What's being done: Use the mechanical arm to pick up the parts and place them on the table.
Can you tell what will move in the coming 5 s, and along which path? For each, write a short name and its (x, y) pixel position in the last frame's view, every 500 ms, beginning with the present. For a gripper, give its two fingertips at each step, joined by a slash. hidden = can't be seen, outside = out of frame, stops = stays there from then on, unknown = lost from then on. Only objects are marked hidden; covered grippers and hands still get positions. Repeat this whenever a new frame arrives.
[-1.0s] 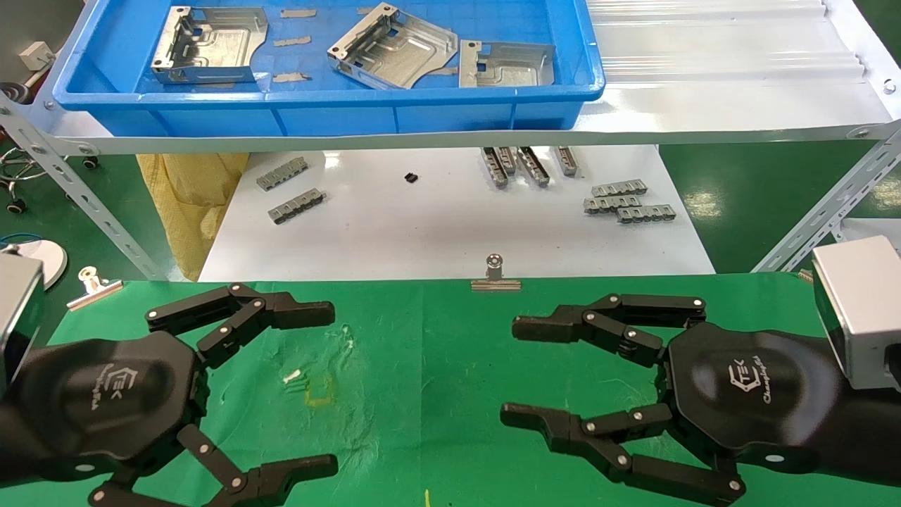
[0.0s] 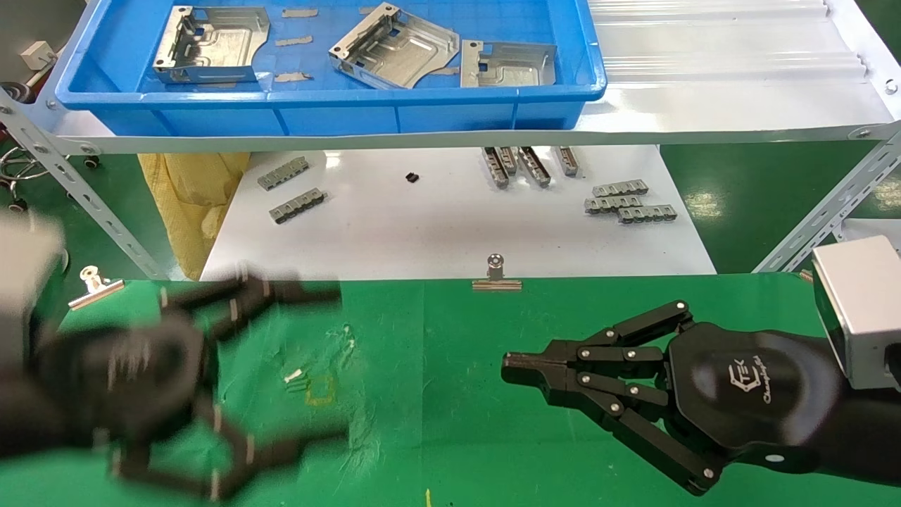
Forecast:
stamped sheet-metal bracket: (393, 46) (393, 48) (393, 49) (394, 49) (397, 50) (399, 51) (387, 48) (364, 27) (371, 34) (383, 147) (323, 340)
robot's left gripper: (338, 316)/(322, 219) outside (367, 7)/outside (369, 11)/outside (375, 15)/outside (376, 38)/(332, 11) (366, 30)/(335, 9) outside outside (348, 86)/(344, 76) (323, 285)/(322, 275)
robot's right gripper: (503, 374)/(503, 365) (503, 373)/(503, 366) (503, 376)/(504, 364) (504, 396)/(508, 346) (516, 433)/(522, 319) (527, 453)/(533, 307) stops

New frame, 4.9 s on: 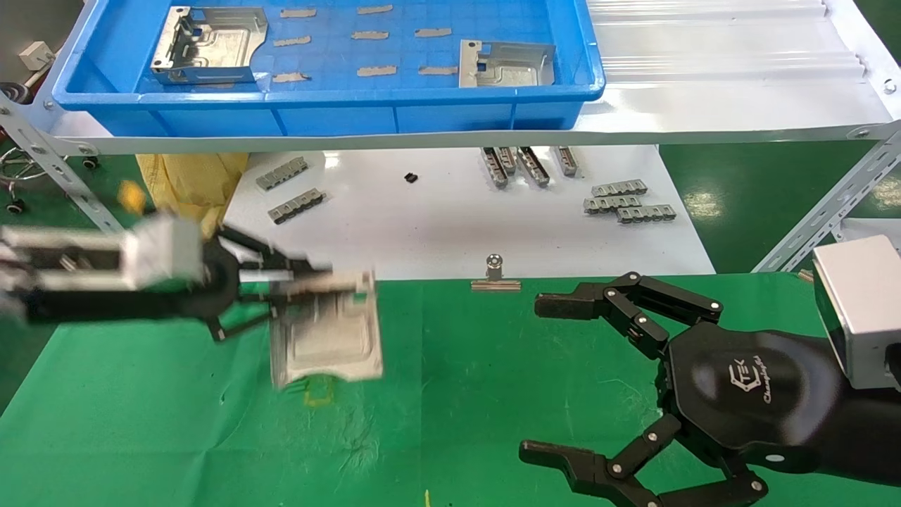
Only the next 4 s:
stamped sheet-metal bracket: (327, 330) (310, 383) stops
robot's left gripper: (326, 258)/(325, 248) (315, 336)/(315, 327) (321, 335)/(321, 321) (325, 331)/(318, 300) (323, 334)/(311, 282) (323, 324)/(306, 261) (324, 328)/(307, 256) (326, 370)/(315, 278) (330, 458)/(329, 331)

